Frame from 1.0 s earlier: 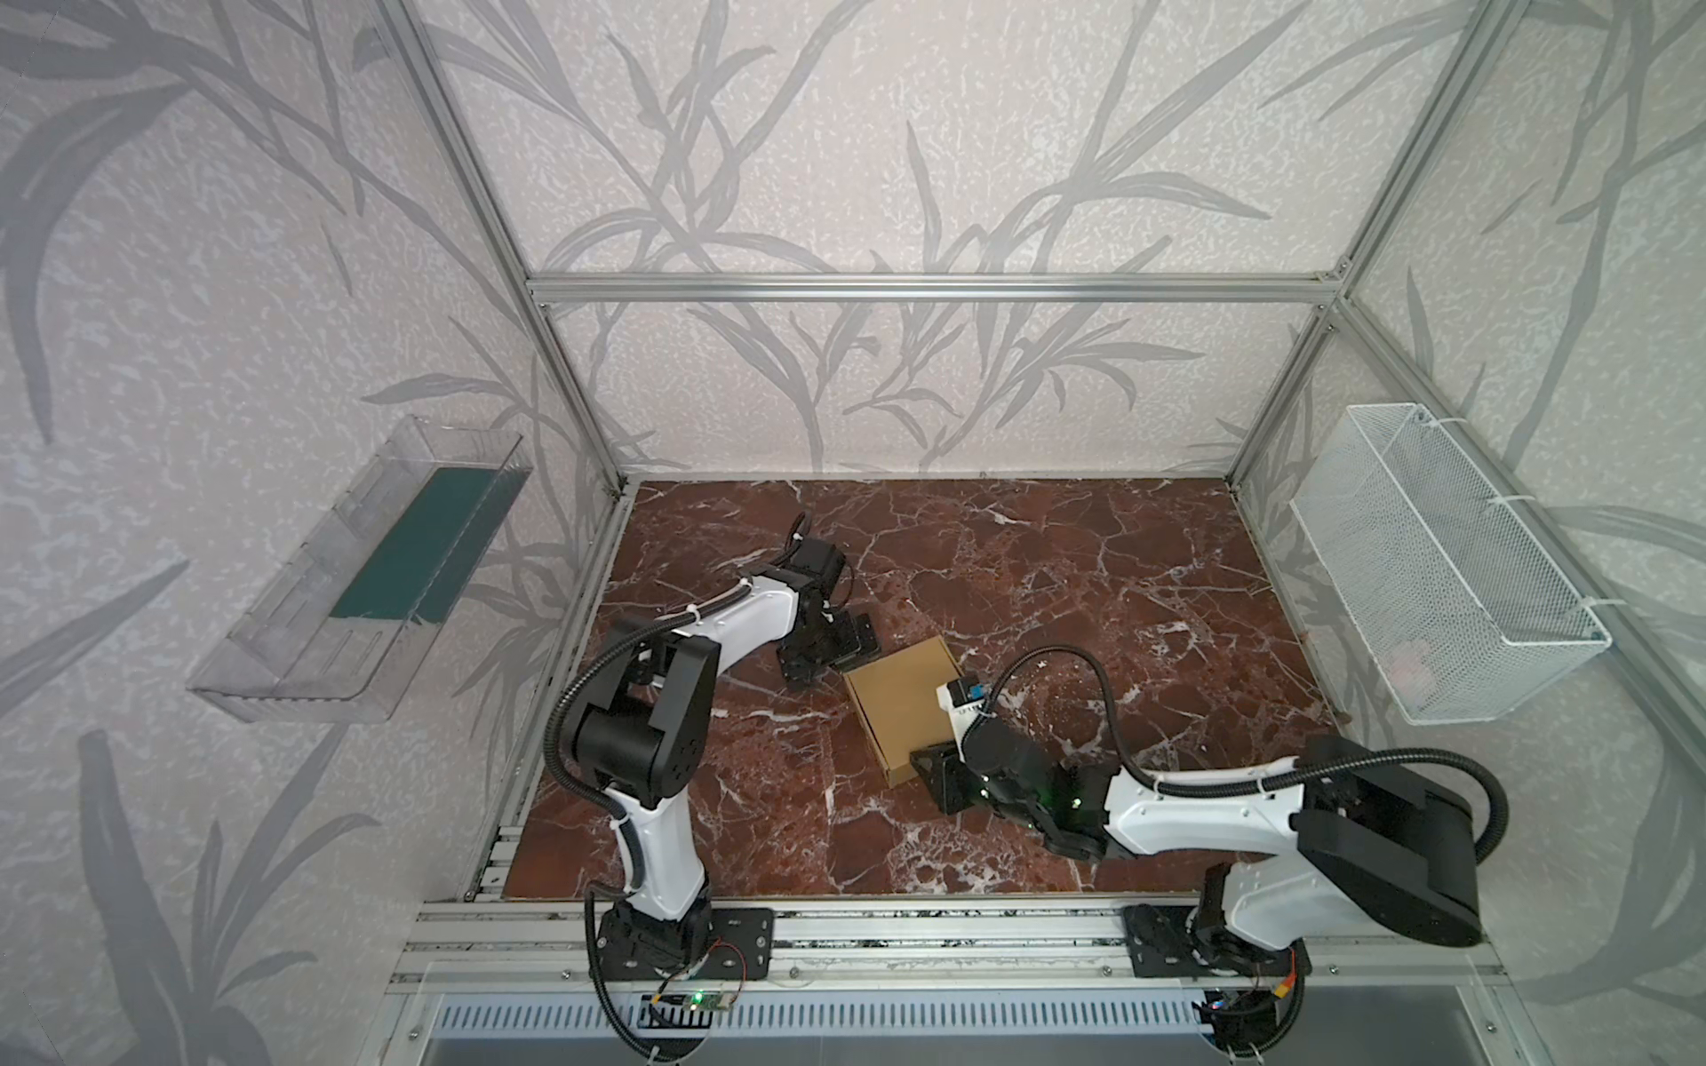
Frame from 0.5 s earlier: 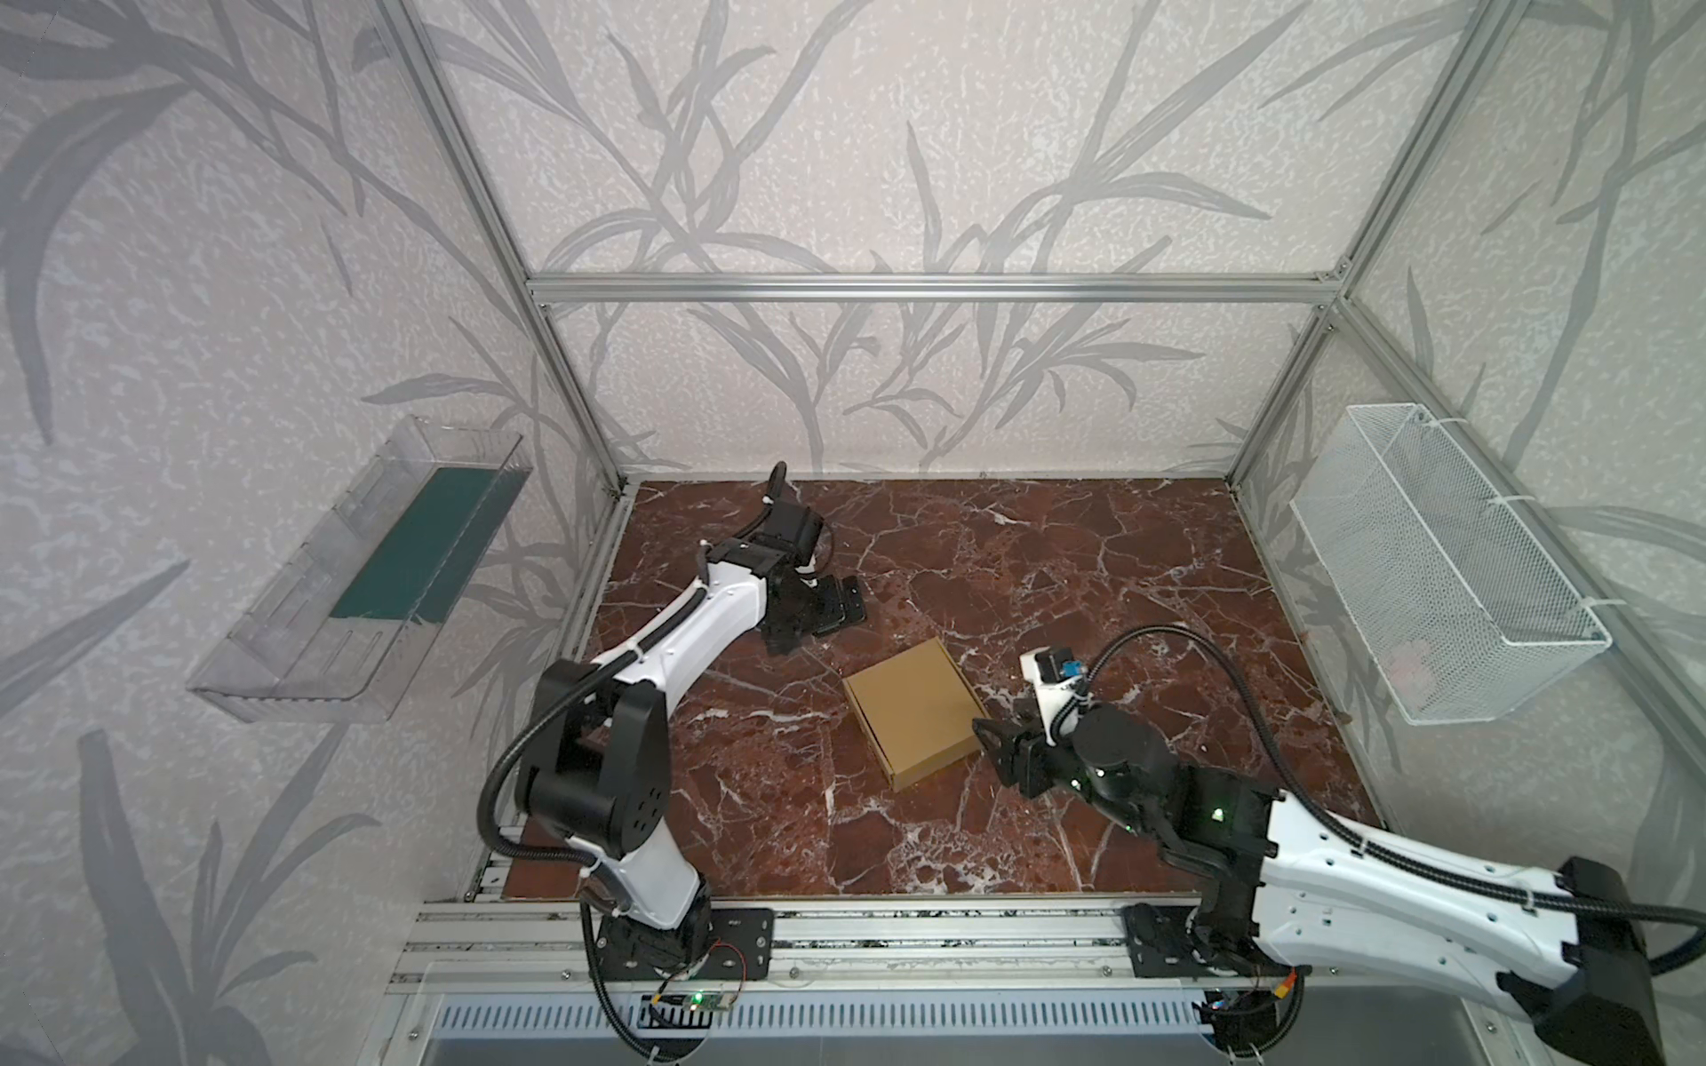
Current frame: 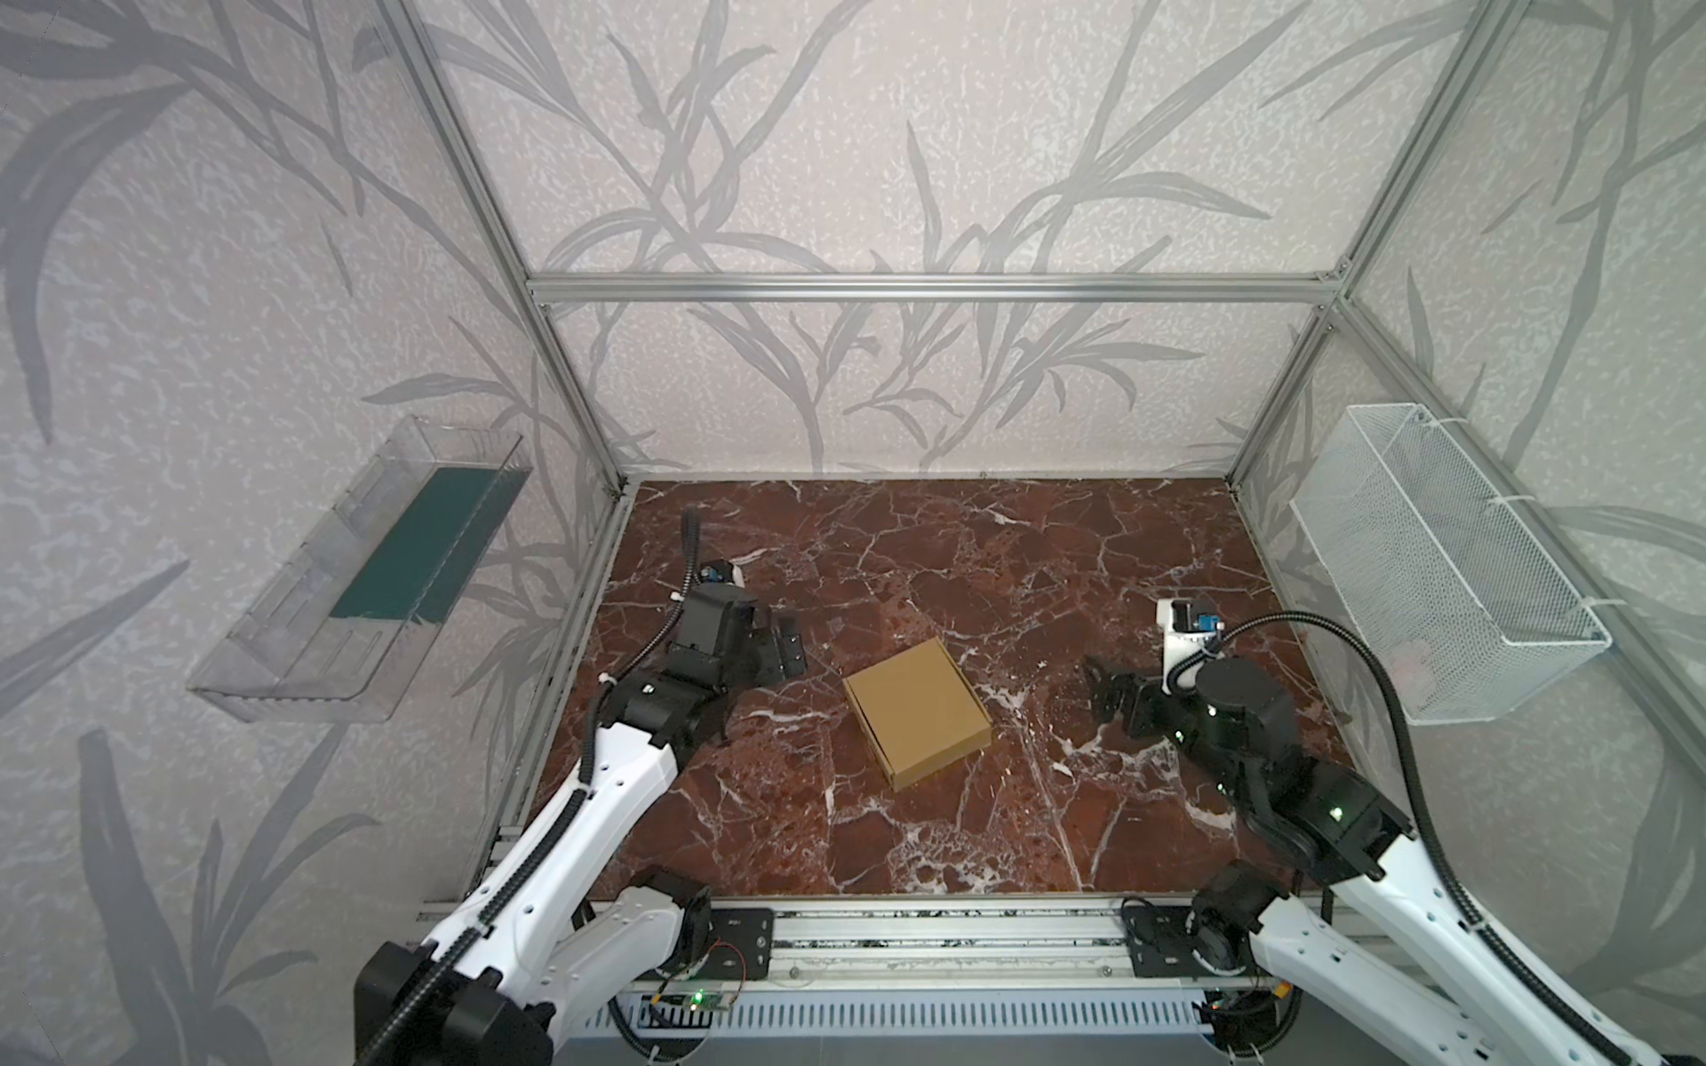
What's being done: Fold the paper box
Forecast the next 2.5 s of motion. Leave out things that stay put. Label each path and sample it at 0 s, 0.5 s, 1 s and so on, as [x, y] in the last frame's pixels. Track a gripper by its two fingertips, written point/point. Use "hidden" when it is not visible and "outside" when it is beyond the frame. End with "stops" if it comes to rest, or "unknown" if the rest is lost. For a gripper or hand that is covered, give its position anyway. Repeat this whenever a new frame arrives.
robot's left gripper: [728, 645]/[796, 631] [656, 659]/[726, 639] [642, 647]/[708, 626] [644, 639]/[708, 619] [657, 631]/[720, 616] [655, 624]/[719, 609]
robot's right gripper: [1083, 656]/[1151, 650] [1123, 634]/[1196, 639] [1121, 620]/[1192, 623] [1114, 618]/[1180, 618] stops

